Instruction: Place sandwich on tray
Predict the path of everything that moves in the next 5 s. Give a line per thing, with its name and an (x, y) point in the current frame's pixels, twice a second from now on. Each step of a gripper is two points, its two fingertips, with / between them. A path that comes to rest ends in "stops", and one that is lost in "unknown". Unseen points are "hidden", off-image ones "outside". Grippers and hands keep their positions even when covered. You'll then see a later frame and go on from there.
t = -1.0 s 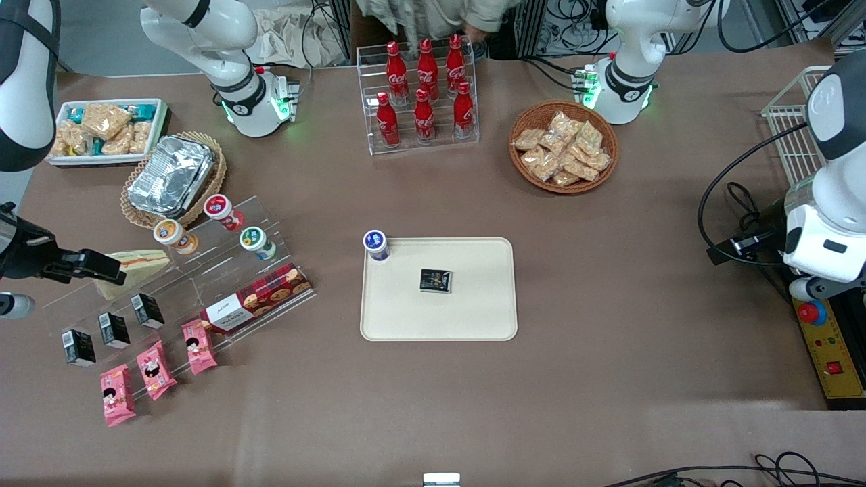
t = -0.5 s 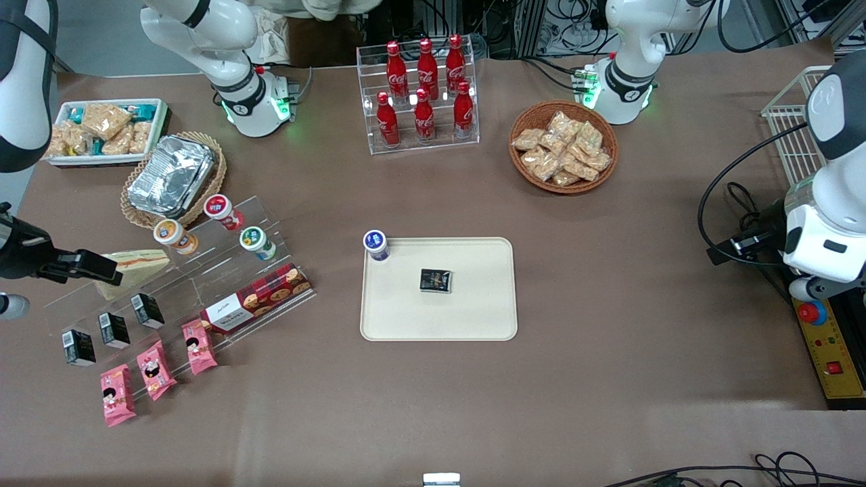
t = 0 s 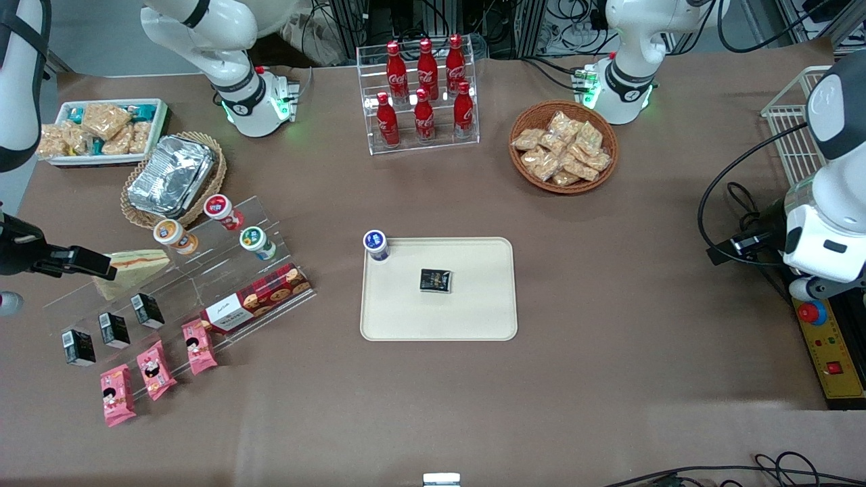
wrapped triangular sandwich: (124, 271) (124, 271) (124, 271) (124, 271) (124, 271) (124, 271) (125, 271) (125, 273) (101, 279) (105, 290) (196, 303)
gripper: (65, 272)/(113, 275) (44, 264)/(88, 275) (71, 257)/(110, 271) (63, 244)/(95, 262) (57, 245)/(78, 271) (83, 258)/(98, 288) (102, 259)/(114, 288) (110, 267)/(117, 283) (79, 270)/(85, 286) (84, 283)/(94, 297) (186, 289)/(206, 294)

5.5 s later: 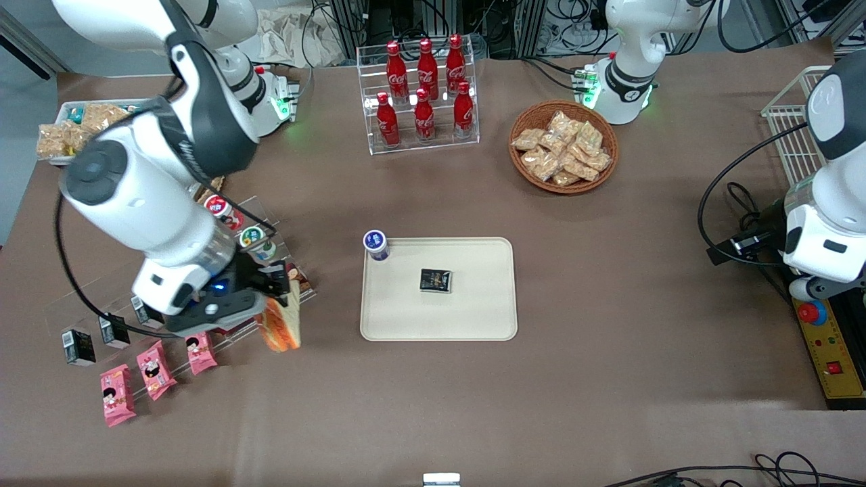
wrapped triangular sandwich: (281, 315) (339, 323) (395, 323) (417, 320) stops
gripper: (261, 311)/(286, 303) (330, 317)/(351, 302) (379, 326)/(394, 310) (410, 320)/(420, 303) (408, 320)/(417, 301) (408, 324)/(426, 293) (367, 332)/(398, 303) (274, 325)/(317, 305) (207, 306)/(255, 291) (120, 277)/(171, 272) (83, 270)/(133, 270)

